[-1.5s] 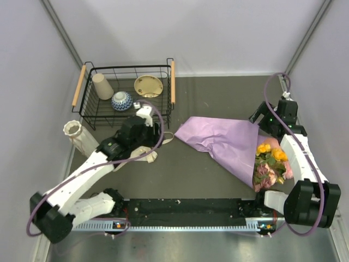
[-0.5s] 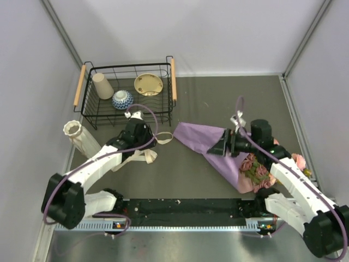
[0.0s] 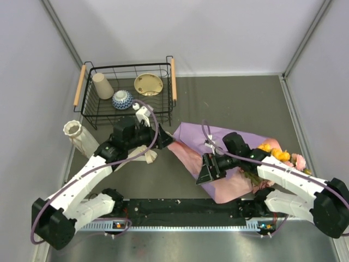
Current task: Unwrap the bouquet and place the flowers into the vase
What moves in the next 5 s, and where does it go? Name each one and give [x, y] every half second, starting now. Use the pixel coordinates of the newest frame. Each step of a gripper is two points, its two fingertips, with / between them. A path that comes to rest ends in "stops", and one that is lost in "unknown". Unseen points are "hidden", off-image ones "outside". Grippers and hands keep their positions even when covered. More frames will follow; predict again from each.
purple and pink wrapping paper: [226, 158] [223, 161] [221, 163] [219, 164] [219, 157] [219, 153] stops
robot's left gripper: [165, 138]/[175, 140] [179, 158]/[187, 160] [172, 160]/[182, 162] [171, 159]/[183, 161] [170, 157]/[181, 159] [168, 155]/[180, 158] [161, 147]/[175, 151] [162, 143]/[176, 146] [159, 141]/[174, 144] [159, 141]/[174, 144] [152, 142]/[167, 144]
robot's right gripper: [196, 183]/[204, 181] [205, 162]/[221, 161] [220, 175]/[238, 181] [206, 157]/[221, 161] [212, 125]/[228, 129] [231, 99]/[247, 106] [234, 97]/[250, 104] [199, 132]/[213, 134] [187, 146]/[201, 147] [175, 128]/[188, 128] [165, 120]/[175, 115]

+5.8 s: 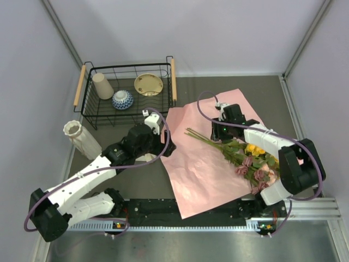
dusty mauve rose stem: [242, 163] [242, 163] [241, 163] [238, 161] [228, 158] [217, 158] [212, 165] [208, 172] [212, 176] [217, 180] [221, 177]
robot's left gripper: [161, 143]/[175, 147] [161, 142]/[175, 146] [162, 143]/[176, 147] [164, 143]/[177, 147] [168, 141]/[181, 146] [185, 139]/[193, 146] [183, 126]/[192, 138] [196, 140]/[201, 157] [196, 141]/[194, 154] [204, 138]/[203, 145] [204, 144]/[204, 144]
robot's right gripper: [211, 138]/[218, 137] [207, 138]/[209, 137] [207, 139]/[209, 139] [209, 137]/[210, 137] [218, 112]/[218, 112] [207, 110]/[207, 110] [198, 117]/[199, 117] [195, 121]/[195, 121] [192, 127]/[192, 127] [189, 132]/[189, 132] [189, 133]/[190, 133]

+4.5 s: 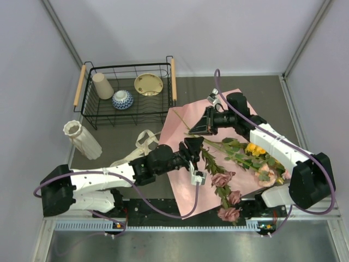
dusty mauve rose stem: [217, 180] [221, 176] [206, 152] [136, 76] [79, 67] [21, 58] [23, 60] [30, 67] [44, 78] [53, 88] [62, 99]
robot's left gripper: [204, 139]/[203, 145] [203, 144]/[203, 144] [192, 140]/[192, 140] [141, 90]/[141, 90] [77, 69]/[77, 69] [40, 83]/[40, 83] [43, 88]/[43, 88] [52, 99]/[52, 99] [60, 111]/[60, 111] [61, 121]/[65, 116] [56, 129]/[71, 113]
robot's right gripper: [189, 132]/[189, 132] [188, 132]/[190, 134] [214, 108]/[220, 116] [216, 114]/[222, 122] [216, 116]/[222, 123] [216, 117]/[222, 125] [216, 118]/[221, 125] stops

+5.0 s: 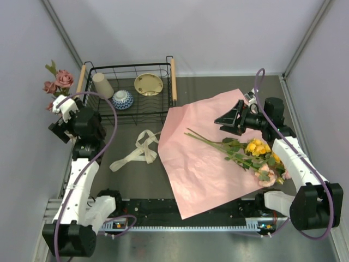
light pink peony stem: [262, 154] [262, 154] [262, 154] [262, 154] [262, 154] [262, 154] [262, 154] [266, 144] [271, 131] [270, 114] [227, 76]
yellow flower stem: [246, 147] [246, 147] [246, 147] [246, 147] [246, 147] [246, 147] [246, 147] [245, 145] [244, 142] stops
robot's left gripper: [55, 129]/[71, 112] [57, 100]/[80, 89] [156, 84]/[169, 97] [203, 113]/[215, 125] [188, 126]/[201, 135] [181, 130]/[193, 142] [177, 132]/[188, 145] [176, 135]/[187, 148] [176, 135]/[188, 147] [174, 123]/[188, 136] [178, 115]/[188, 126]
robot's right gripper: [215, 121]/[220, 127] [215, 121]/[220, 127] [215, 121]/[221, 127] [226, 122]/[237, 131] [225, 144]/[231, 154] [230, 150]/[231, 154] [232, 151]/[233, 155] [231, 151]/[231, 153] [231, 141]/[231, 142] [243, 123]/[243, 123] [211, 121]/[211, 121]

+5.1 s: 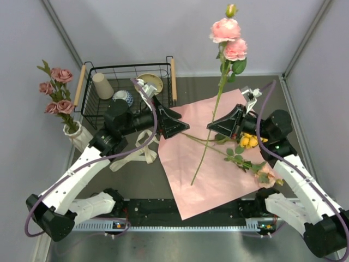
light pink peony stem: [222, 74] [199, 82] [197, 85] [196, 88] [181, 84] [139, 73] [76, 58] [58, 47] [47, 40] [60, 52] [66, 65]
robot's left gripper: [182, 116]/[189, 125] [198, 118]/[197, 126] [203, 120]/[203, 122] [204, 120]/[204, 120] [194, 116]/[194, 116] [147, 99]/[147, 99] [85, 84]/[85, 84] [46, 63]/[46, 63] [48, 67]/[48, 67] [63, 80]/[63, 80] [67, 96]/[68, 96]
robot's right gripper: [207, 125]/[207, 125] [196, 138]/[196, 138] [195, 139]/[195, 139] [195, 141]/[195, 141] [193, 139]/[196, 131] [194, 132]/[201, 125] stops

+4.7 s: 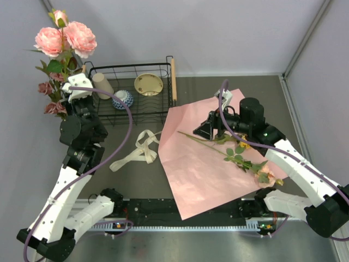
light pink peony stem: [67, 57] [67, 71] [77, 79] [73, 88] [67, 91] [67, 91] [67, 90] [69, 89] [72, 88] stops
robot's left gripper: [66, 88]/[67, 88] [67, 100]/[67, 100] [64, 110]/[73, 105] [64, 112]/[75, 105] [66, 110]/[67, 110] [62, 115]/[62, 115] [60, 124]/[73, 114] [57, 125]/[78, 111] [117, 92]/[137, 106] [189, 118]/[198, 135] [196, 136]/[205, 155]
robot's right gripper: [193, 131]/[201, 124] [194, 132]/[201, 125] [195, 132]/[202, 125] [195, 132]/[202, 125] [195, 135]/[202, 128] [195, 136]/[202, 129] [195, 136]/[202, 129] [193, 136]/[200, 129] [193, 133]/[201, 129] [219, 139]/[225, 145] [225, 150]/[229, 158]

